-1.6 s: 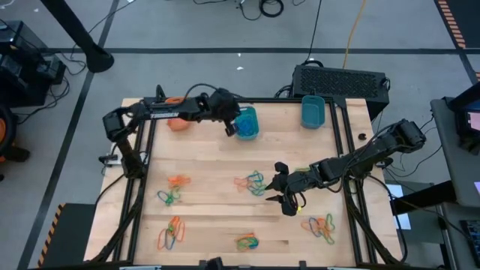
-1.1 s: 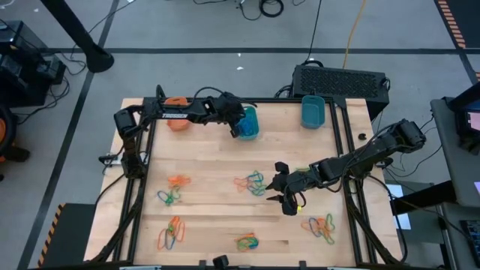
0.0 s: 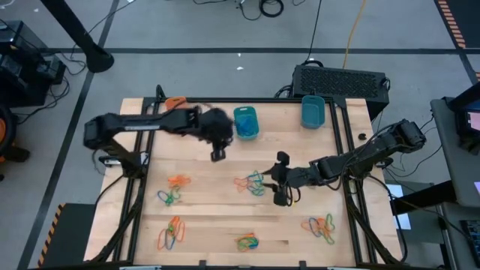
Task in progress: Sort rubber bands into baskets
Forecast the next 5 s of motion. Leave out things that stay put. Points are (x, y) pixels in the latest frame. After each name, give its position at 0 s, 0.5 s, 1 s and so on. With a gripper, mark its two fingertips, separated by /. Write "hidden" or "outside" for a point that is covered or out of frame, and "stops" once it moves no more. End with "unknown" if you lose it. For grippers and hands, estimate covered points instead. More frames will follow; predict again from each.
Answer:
blue rubber band: (169, 239) (169, 239) (169, 239) hidden hidden hidden hidden hidden hidden hidden (203, 202)
orange rubber band: (179, 232) (179, 232) (179, 232) hidden hidden hidden hidden hidden hidden hidden (193, 227)
orange rubber band: (174, 224) hidden hidden (174, 224) (174, 224) (174, 224) (174, 224) (176, 224) hidden (194, 213) (195, 214)
robot's left gripper: (229, 140)/(230, 146) (200, 193)/(200, 199) (181, 223)/(181, 230) (171, 247)/(172, 254) (167, 248)/(168, 255) (168, 246)/(169, 253) (168, 248)/(168, 251) (172, 251)/(172, 251) (190, 236)/(190, 236) (193, 223)/(193, 223) (204, 206)/(204, 206)

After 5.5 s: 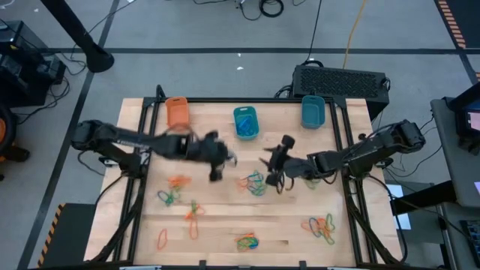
blue rubber band: (234, 160) (239, 146) (244, 133) (246, 127) stops
blue rubber band: hidden hidden (319, 170) (319, 170) (319, 170) hidden hidden hidden (283, 168) (279, 174) (276, 174)
robot's left gripper: (232, 156)/(232, 156) (248, 122)/(248, 122) (249, 118)/(251, 120) (243, 117)/(247, 120) (247, 134)/(249, 139) (263, 155)/(264, 161) (264, 155)/(264, 161) (265, 157)/(265, 163) (276, 161)/(276, 168) (277, 167)/(276, 173) (278, 168)/(276, 175)
robot's right gripper: (260, 156)/(264, 148) (274, 138)/(279, 131) (275, 134)/(279, 127) (275, 140)/(279, 133) (307, 159)/(312, 152) (313, 168)/(318, 162) (313, 169)/(317, 164) (311, 163)/(311, 163) (282, 171)/(282, 170) (279, 177)/(279, 177) (276, 176)/(276, 176)

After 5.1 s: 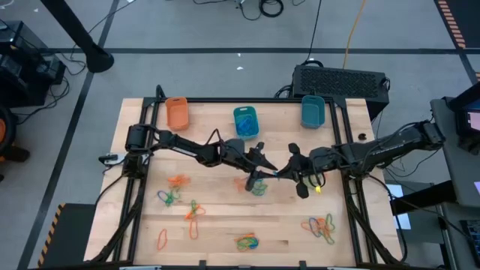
blue rubber band: (275, 174) (273, 173) (274, 173) (267, 156) (258, 138) (248, 124) stops
robot's left gripper: (277, 170)/(276, 176) (277, 171)/(275, 178) (277, 172)/(276, 173) (273, 160)/(273, 160) (251, 121)/(251, 121) (244, 117)/(247, 121) (241, 117)/(245, 123) (236, 139)/(238, 147) (242, 179)/(242, 188) stops
robot's right gripper: (275, 176)/(275, 176) (271, 173)/(271, 173) (271, 172)/(271, 171) (275, 173)/(275, 165) (277, 164)/(279, 156) (276, 164)/(277, 156) (276, 164)/(277, 156) (276, 178)/(276, 170) (271, 193)/(269, 185) (264, 198)/(261, 190) (262, 195)/(261, 188)

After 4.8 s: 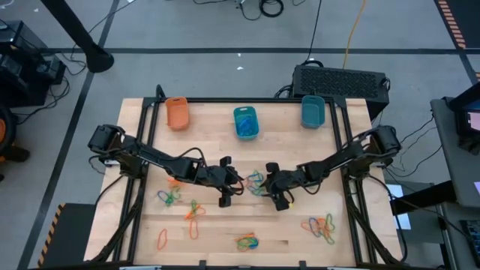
blue rubber band: (257, 189) (257, 189) (256, 187) (256, 187) (256, 187) (256, 187) (256, 186) (255, 177) (252, 162) (249, 148) (248, 141)
robot's left gripper: (244, 180)/(244, 189) (244, 180)/(244, 189) (244, 180)/(244, 189) (246, 177)/(246, 187) (255, 179)/(254, 189) (258, 179)/(255, 193) (258, 179)/(256, 189) (257, 184)/(257, 185) (256, 180)/(256, 181) (246, 133)/(246, 133) (244, 116)/(244, 116)
robot's right gripper: (262, 195)/(260, 187) (261, 193)/(260, 189) (260, 190)/(260, 189) (259, 187)/(259, 187) (259, 187)/(259, 187) (259, 187)/(259, 187) (259, 187)/(259, 187) (259, 186)/(259, 186) (261, 182)/(261, 174) (264, 174)/(265, 163) (267, 164)/(270, 154)

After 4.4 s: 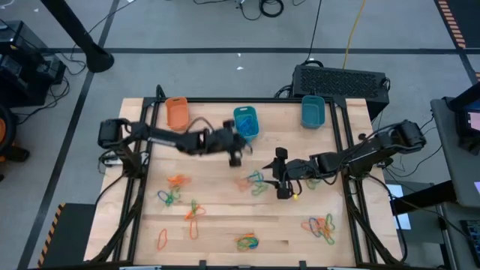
blue rubber band: (249, 150) (248, 142) (247, 134) (246, 127) stops
robot's left gripper: (248, 140)/(248, 140) (243, 116)/(243, 116) (245, 120)/(246, 121) (242, 115)/(247, 121) (235, 108)/(241, 115) (223, 146)/(226, 155) (237, 182)/(236, 194) (242, 189)/(241, 200) stops
robot's right gripper: (263, 180)/(263, 168) (267, 164)/(270, 154) (267, 163)/(269, 153) (267, 163)/(269, 152) (269, 164)/(271, 153) (287, 172)/(291, 163) (306, 220)/(308, 211) (313, 217)/(319, 209) (308, 224)/(314, 216) (312, 225)/(315, 221) (297, 216)/(297, 215)

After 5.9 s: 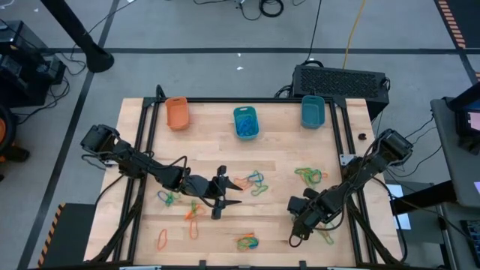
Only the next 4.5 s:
robot's left gripper: (243, 190)/(242, 202) (243, 190)/(242, 202) (243, 190)/(242, 202) (243, 190)/(241, 202) (244, 191)/(243, 203) (259, 197)/(258, 208) (261, 199)/(259, 211) (261, 199)/(259, 210) (261, 200)/(260, 205) (261, 202)/(261, 202)
robot's right gripper: (296, 220)/(298, 213) (294, 221)/(296, 212) (293, 223)/(296, 214) (292, 224)/(292, 223) (275, 231)/(275, 231) (259, 203)/(259, 203) (256, 198)/(256, 198) (256, 198)/(256, 198) (256, 199)/(256, 199) (254, 202)/(255, 199)

